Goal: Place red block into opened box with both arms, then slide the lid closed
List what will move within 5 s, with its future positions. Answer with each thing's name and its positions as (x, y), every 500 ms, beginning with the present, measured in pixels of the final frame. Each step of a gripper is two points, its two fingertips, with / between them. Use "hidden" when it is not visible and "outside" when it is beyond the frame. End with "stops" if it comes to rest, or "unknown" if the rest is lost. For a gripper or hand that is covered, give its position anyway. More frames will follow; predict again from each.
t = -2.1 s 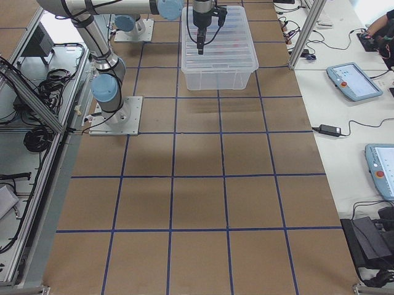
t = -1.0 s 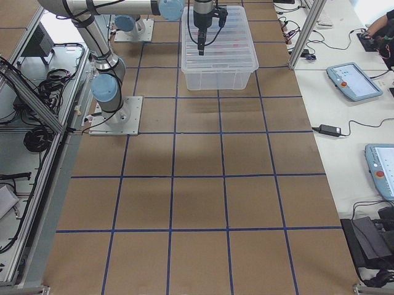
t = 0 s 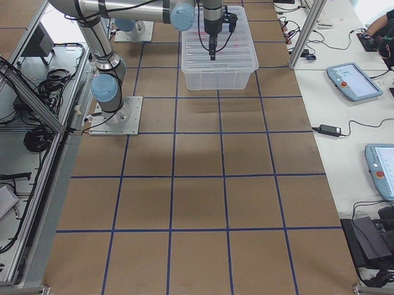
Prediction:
clear plastic box lid: (218, 36) (218, 36) (218, 36) (218, 37) (218, 38) (218, 43) (219, 49) (220, 53) (220, 57) (220, 59) (220, 61)
robot's left gripper: outside outside outside outside outside outside/(222, 1) (216, 2)/(219, 7) (215, 9)/(216, 14) (213, 13)/(213, 19) (214, 15)/(213, 19) (216, 13)/(216, 16)
robot's right gripper: (215, 48)/(213, 60) (214, 58)/(213, 70) (218, 63)/(217, 75) (221, 67)/(220, 79) (222, 71)/(221, 83) (224, 76)/(222, 88) (224, 85)/(224, 96) (224, 91)/(225, 103) (226, 95)/(227, 107) stops

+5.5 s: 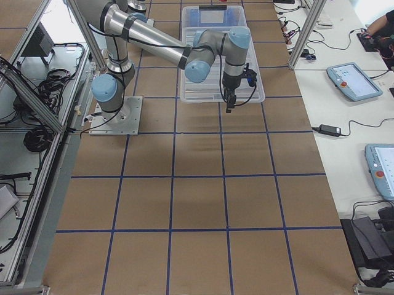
robot's left gripper: outside outside (230, 7)/(230, 10) (225, 16)/(226, 19) (222, 25)/(223, 28) (218, 31)/(219, 34) (218, 33)/(218, 36) (219, 27)/(220, 34) (219, 18)/(221, 24) outside/(220, 3) outside
robot's right gripper: (226, 100)/(228, 112) (226, 101)/(229, 113) (226, 101)/(229, 113) (227, 99)/(230, 111) (226, 95)/(229, 108) (222, 94)/(225, 107) (222, 94)/(224, 107) (221, 94)/(222, 107) (221, 93)/(222, 106) (221, 96)/(222, 109) (221, 105)/(220, 118)

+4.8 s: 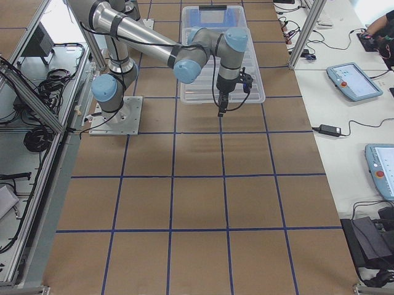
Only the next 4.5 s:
clear plastic box lid: (220, 63) (220, 63) (220, 63) (220, 57) (219, 52) (219, 46) (219, 42) (218, 39) stops
robot's right gripper: (221, 103)/(220, 116) (223, 109)/(223, 123) (224, 110)/(224, 123) (225, 103)/(225, 117) (226, 96)/(226, 109) (225, 86)/(225, 99) (224, 78)/(223, 89) (224, 75)/(223, 86) (224, 68)/(223, 80) (214, 58)/(213, 70)

